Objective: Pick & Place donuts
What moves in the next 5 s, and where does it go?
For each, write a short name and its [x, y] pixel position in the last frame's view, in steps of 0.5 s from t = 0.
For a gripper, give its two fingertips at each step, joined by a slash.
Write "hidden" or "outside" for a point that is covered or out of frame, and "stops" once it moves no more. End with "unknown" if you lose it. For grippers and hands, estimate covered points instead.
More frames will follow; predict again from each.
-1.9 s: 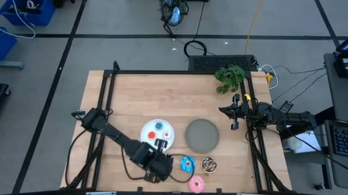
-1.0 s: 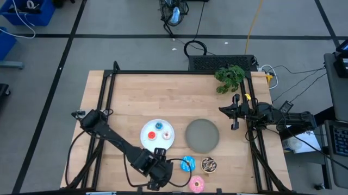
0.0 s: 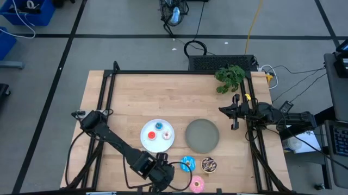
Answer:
robot's left gripper: [169, 172]/[166, 184] [165, 169]/[163, 180] [162, 168]/[160, 179] [161, 168]/[159, 178] [160, 168]/[159, 175] [161, 166]/[159, 174] [162, 168]/[160, 174] [162, 169]/[162, 170] [161, 148]/[161, 148] [152, 137]/[152, 137] [158, 140]/[158, 140]

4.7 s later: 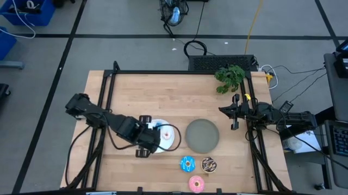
robot's left gripper: [152, 137]/[152, 137] [161, 139]/[161, 140] [157, 140]/[157, 140] [159, 137]/[158, 145] [163, 135]/[161, 144] [161, 141]/[161, 143] [162, 133]/[162, 145] [153, 128]/[157, 139] [153, 128]/[157, 139] [154, 128]/[159, 139] [156, 130]/[161, 141]
robot's right gripper: [219, 109]/[219, 109] [219, 109]/[219, 109] [219, 109]/[219, 109] [219, 109]/[219, 109] [219, 109]/[219, 109] [219, 109]/[219, 109] [218, 114]/[218, 114] [213, 121]/[213, 121] [194, 135]/[194, 135] [180, 143]/[180, 143] [170, 145]/[170, 145]

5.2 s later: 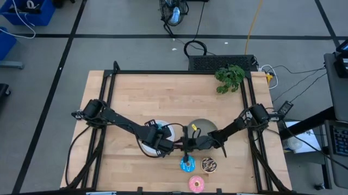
robot's left gripper: [157, 130]/[162, 141] [158, 130]/[163, 141] [157, 131]/[162, 142] [157, 130]/[160, 141] [162, 127]/[161, 139] [164, 131]/[163, 141] [164, 133]/[163, 140] [164, 134]/[164, 139] [164, 136]/[164, 137] [162, 142]/[161, 143] [158, 143]/[158, 144]
robot's right gripper: [168, 143]/[168, 143] [162, 144]/[162, 144] [162, 144]/[162, 144] [167, 141]/[167, 141] [188, 128]/[188, 128] [210, 120]/[210, 120] stops

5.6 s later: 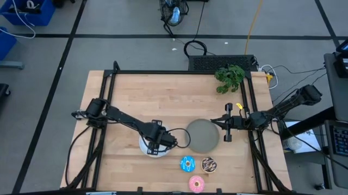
robot's left gripper: [157, 134]/[155, 142] [161, 134]/[159, 143] [155, 120]/[155, 120] [146, 108]/[146, 108] [136, 108]/[136, 108] [139, 112]/[139, 112] [139, 110]/[139, 111] [139, 110]/[139, 111] [138, 109]/[139, 111] [137, 105]/[137, 106] [138, 105]/[138, 106]
robot's right gripper: [211, 119]/[211, 119] [211, 120]/[211, 120] [211, 120]/[211, 120] [211, 120]/[211, 120] [210, 120]/[210, 120] [210, 120]/[210, 120] [210, 120]/[210, 120] [208, 119]/[208, 119] [205, 151]/[205, 151] [212, 162]/[212, 162] [209, 175]/[209, 169]

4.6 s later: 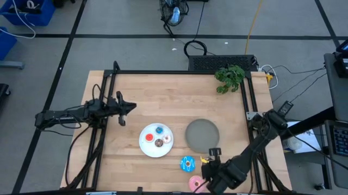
large striped chocolate donut: [209, 165] [209, 165] [209, 165] [209, 165] [209, 165] hidden hidden hidden [205, 126] stops
robot's right gripper: [210, 166]/[210, 166] [210, 176]/[209, 169] [212, 174]/[211, 167] [210, 174]/[208, 167] [210, 173]/[209, 167] [213, 168]/[213, 167] [210, 147]/[210, 147] [201, 125]/[201, 125] [203, 129]/[203, 129] [202, 133]/[203, 126] [200, 138]/[200, 130]

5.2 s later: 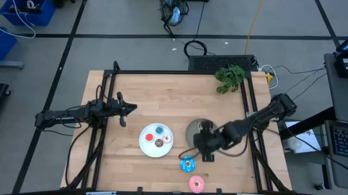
robot's right gripper: [197, 144]/[197, 139] [189, 162]/[189, 161] [187, 162]/[187, 162] [185, 162]/[184, 161] [191, 178]/[188, 169] [195, 185]/[193, 177] [196, 182]/[195, 175] [186, 164]/[185, 157] stops

